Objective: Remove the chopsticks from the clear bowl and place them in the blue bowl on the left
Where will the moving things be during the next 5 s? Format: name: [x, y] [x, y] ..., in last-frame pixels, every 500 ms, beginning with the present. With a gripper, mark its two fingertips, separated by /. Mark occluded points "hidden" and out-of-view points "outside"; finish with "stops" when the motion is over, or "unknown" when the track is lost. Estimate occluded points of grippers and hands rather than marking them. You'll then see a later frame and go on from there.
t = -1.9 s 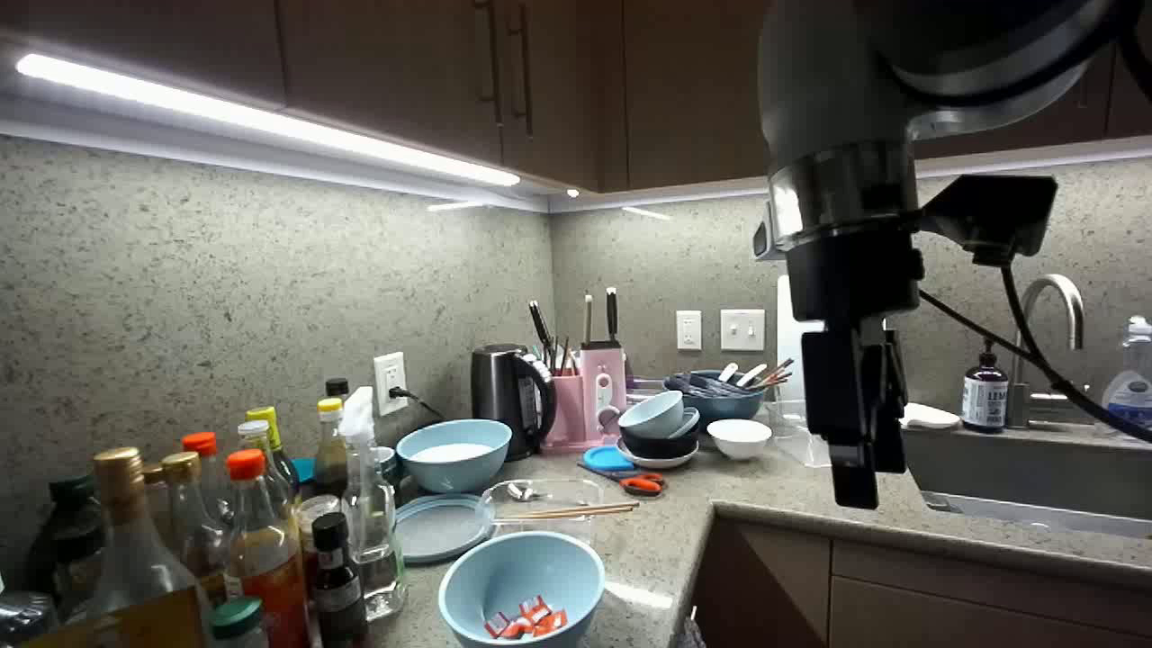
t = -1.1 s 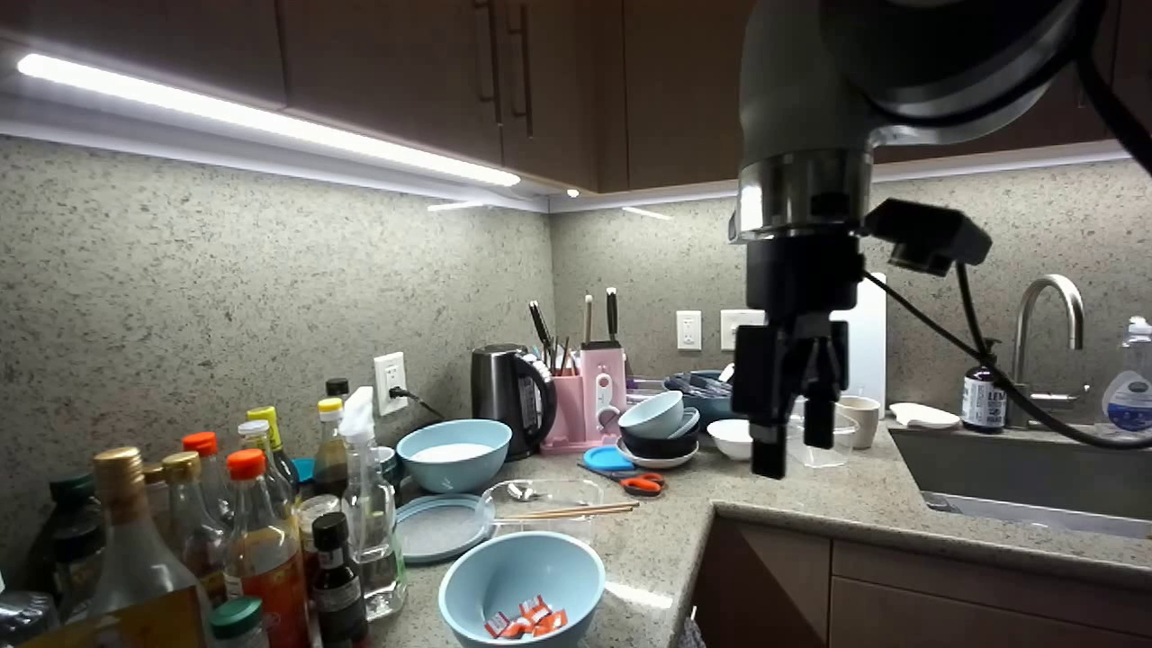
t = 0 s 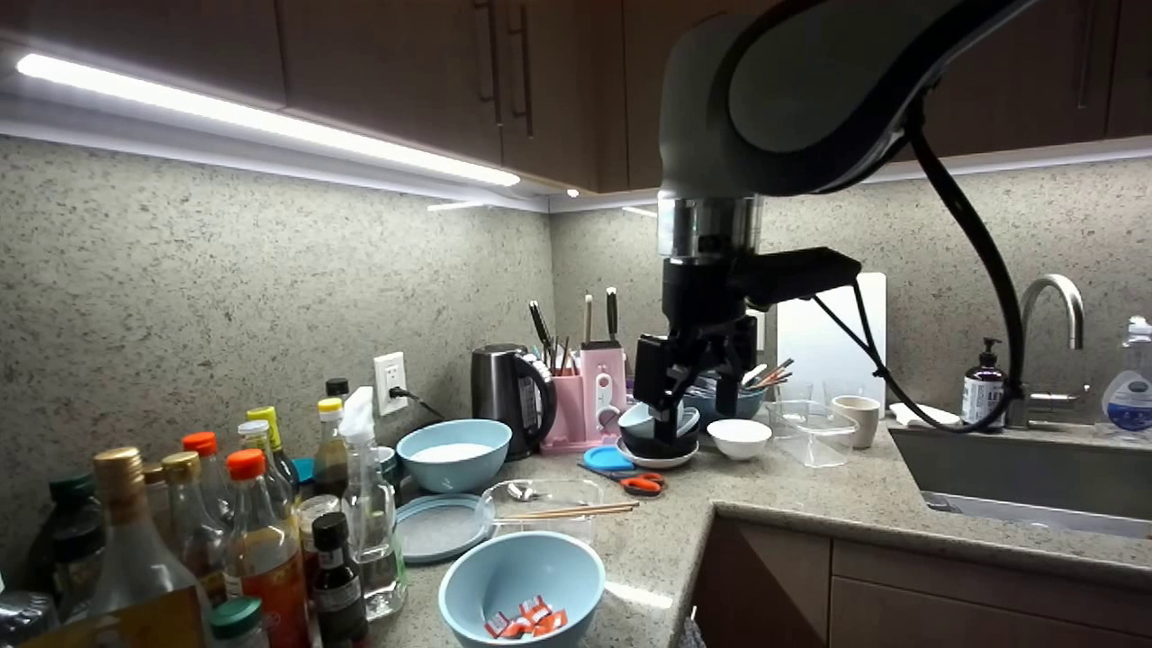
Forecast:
gripper: [725, 415]/[669, 442] [666, 422]/[616, 450] [644, 422]/[600, 452] [639, 425]/[595, 455] [618, 455]/[576, 489] [605, 475]/[563, 515] [609, 478]/[566, 516] [623, 493]/[574, 524] [635, 506]/[582, 531] [626, 505]/[577, 528] [619, 506]/[575, 527]

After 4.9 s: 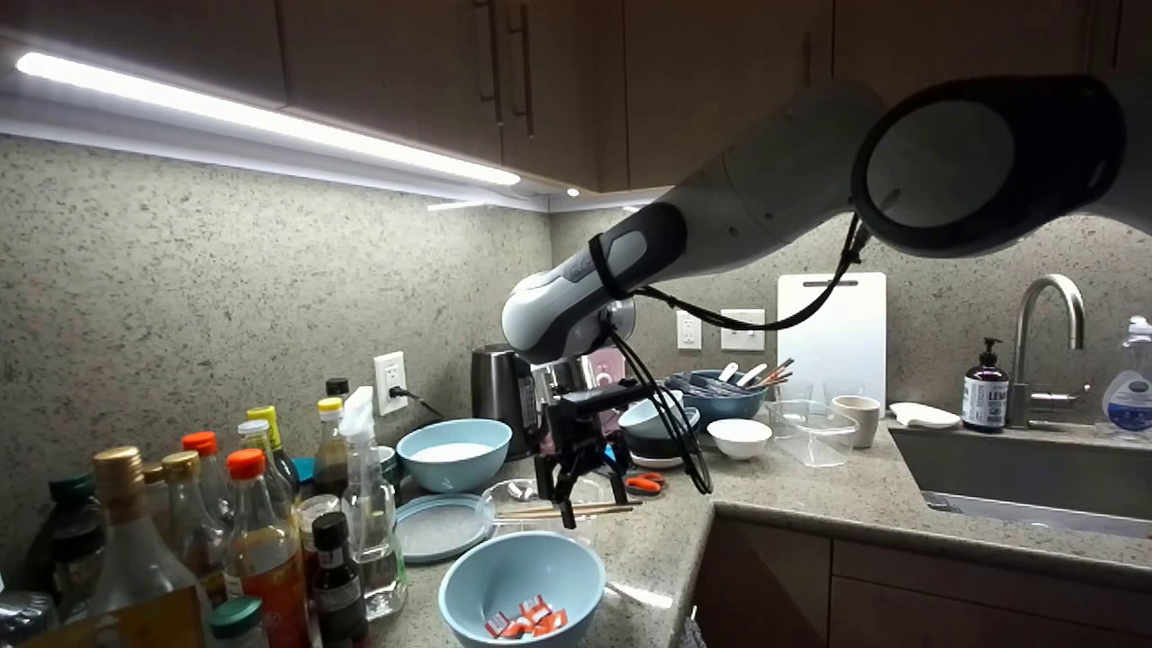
wooden chopstick: [571, 509] [574, 506] [565, 505] [560, 502] [551, 473] [549, 445] [564, 442] [581, 513] [592, 577] [589, 574] [573, 569]
gripper: [622, 504]/[574, 527] [606, 513]/[578, 526] [591, 514]/[586, 516] [590, 509]/[586, 511] [564, 478]/[561, 480] [587, 444]/[582, 446] [606, 437]/[602, 439] [601, 517]/[597, 521] [632, 591]/[628, 597] [630, 561]/[627, 566] [610, 574]/[607, 578]

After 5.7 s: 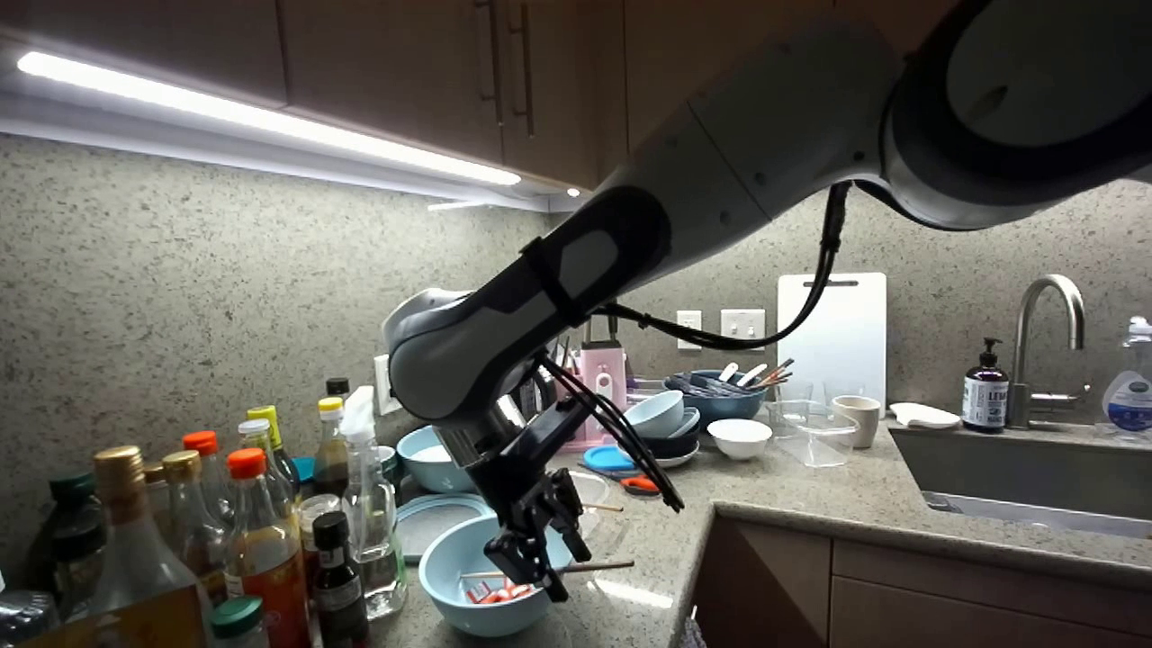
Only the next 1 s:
gripper: [585, 560]/[564, 596] [570, 525]/[535, 583] [553, 479]/[505, 541]

